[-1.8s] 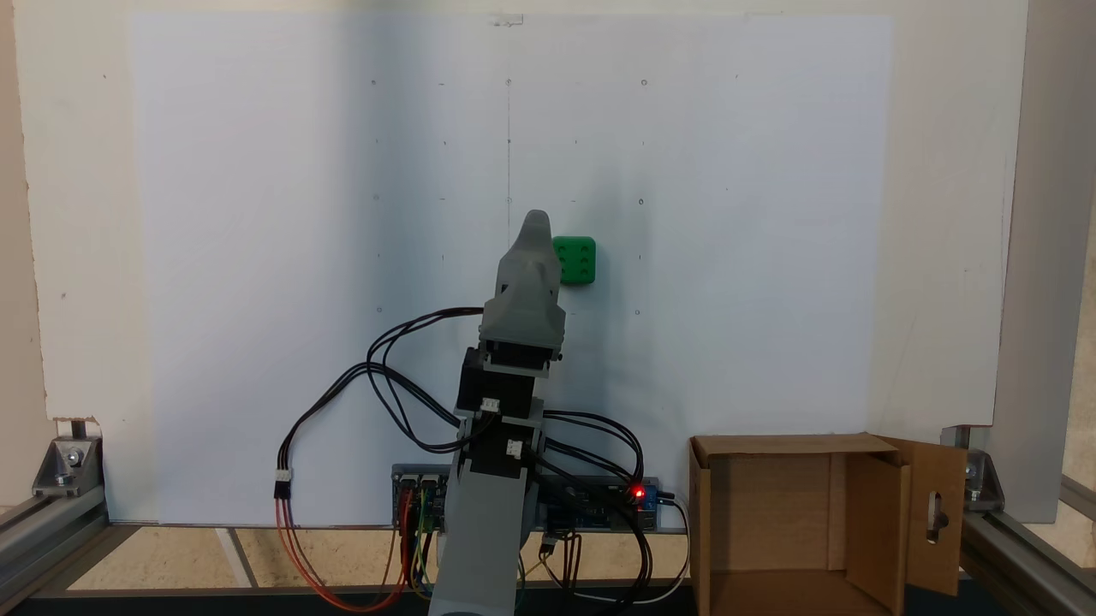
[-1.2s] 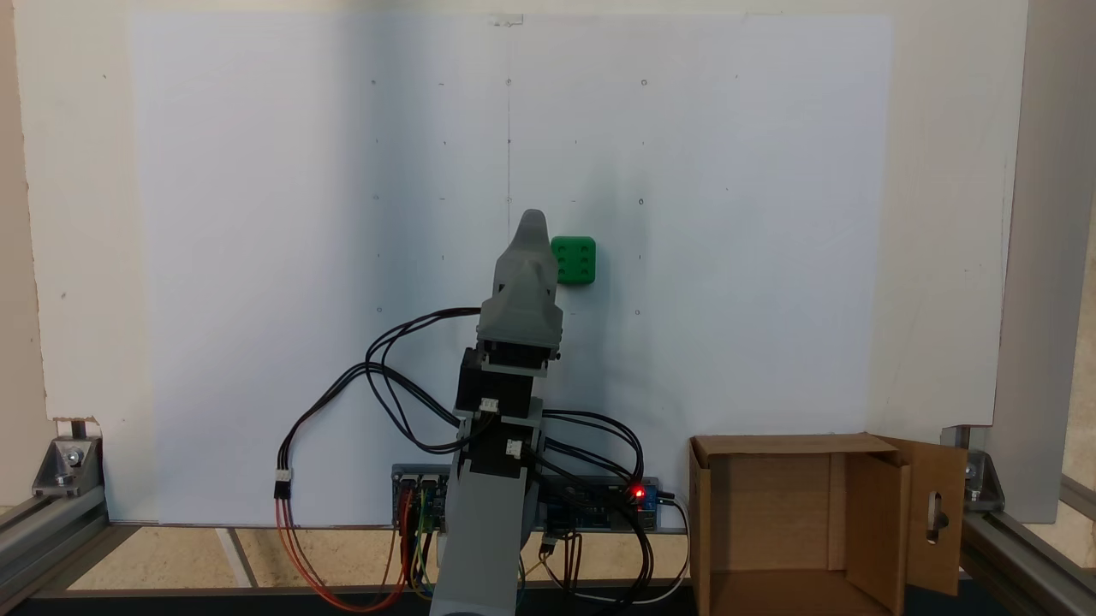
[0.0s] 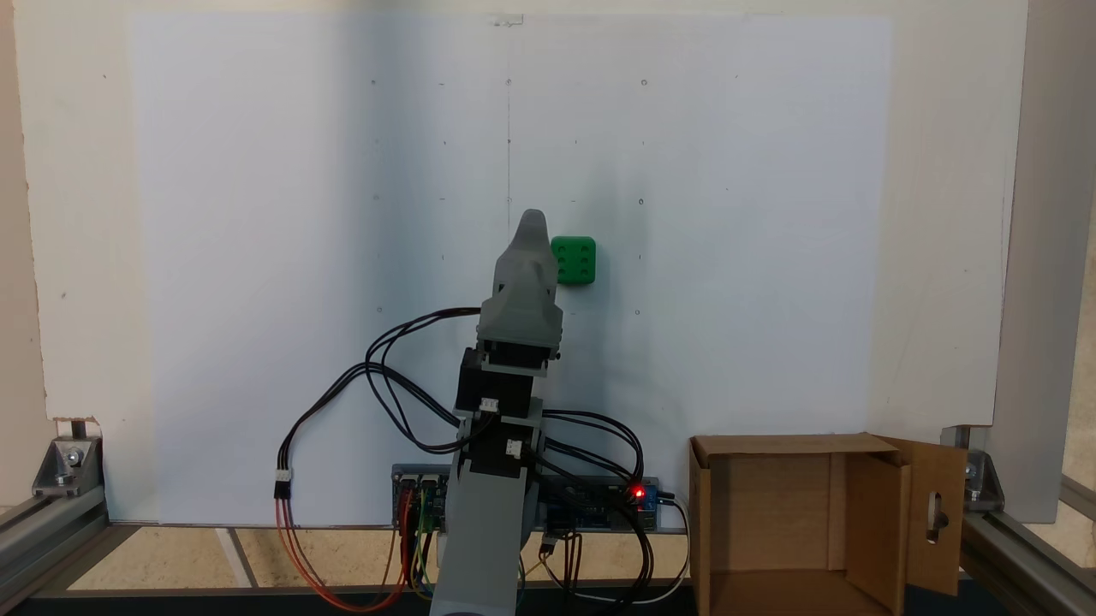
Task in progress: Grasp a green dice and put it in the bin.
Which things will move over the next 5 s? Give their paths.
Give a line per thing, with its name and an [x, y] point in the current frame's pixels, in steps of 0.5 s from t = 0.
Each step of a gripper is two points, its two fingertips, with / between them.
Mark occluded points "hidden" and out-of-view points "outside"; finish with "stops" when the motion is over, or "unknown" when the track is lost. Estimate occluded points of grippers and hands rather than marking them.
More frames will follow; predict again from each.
grey robot gripper: [534, 212]/[528, 245] [534, 212]/[528, 245] [512, 180]/[508, 190] [501, 163]/[500, 153] [533, 212]/[535, 194] [564, 275]/[570, 230] [568, 281]/[568, 206] [572, 286]/[573, 209] [576, 290]/[578, 212] [581, 287]/[587, 209] [581, 288]/[588, 211]

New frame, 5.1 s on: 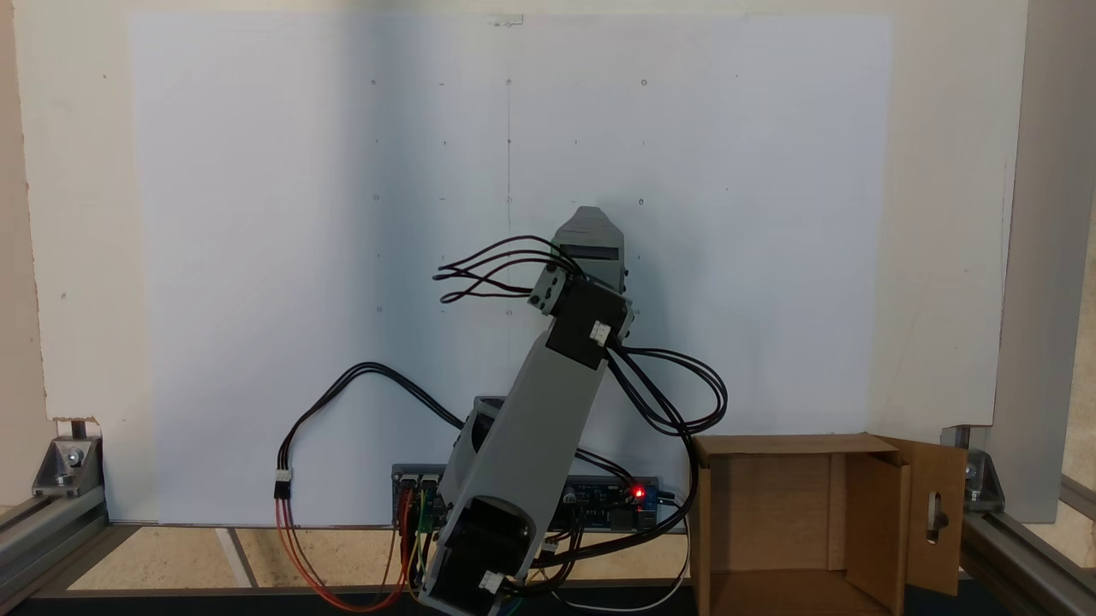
green dice: hidden hidden hidden hidden hidden hidden [771, 440] [791, 491] [797, 486] stops
grey robot gripper: [581, 289]/[587, 212] [578, 286]/[582, 221] [575, 282]/[577, 229] [580, 280]/[582, 228] [584, 278]/[587, 226] [635, 325]/[651, 272] [786, 465]/[755, 423] [805, 512]/[776, 472] [826, 518]/[783, 472] [707, 378]/[677, 341] [497, 140]/[495, 121]

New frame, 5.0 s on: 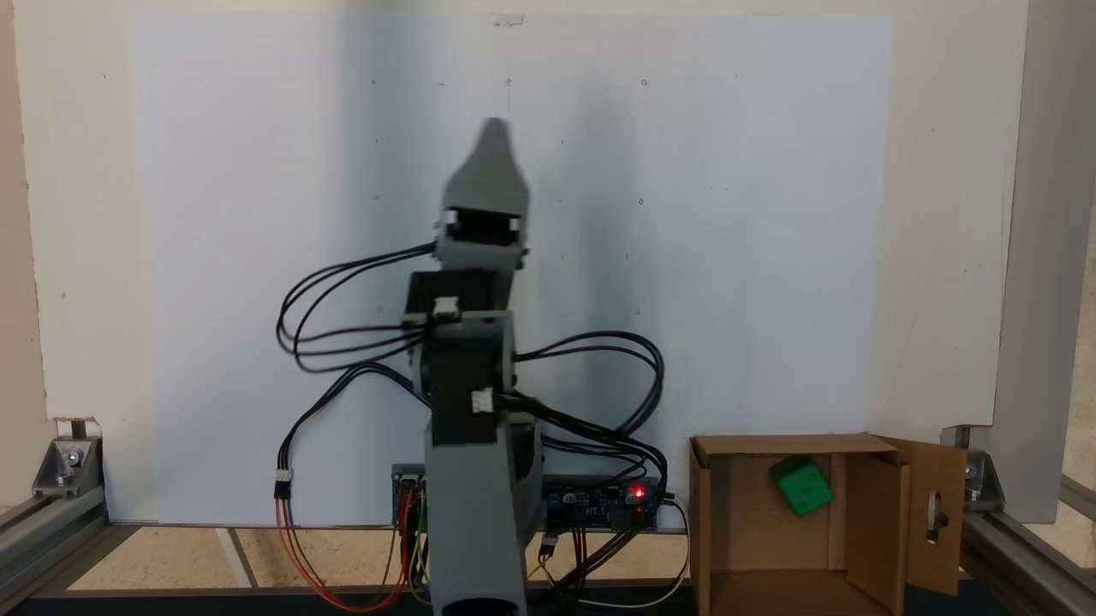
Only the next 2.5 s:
grey robot gripper: [497, 140]/[495, 121] [500, 139]/[504, 140] [491, 168]/[476, 175] [489, 198]/[492, 237] [493, 211]/[490, 264] [497, 212]/[482, 266]

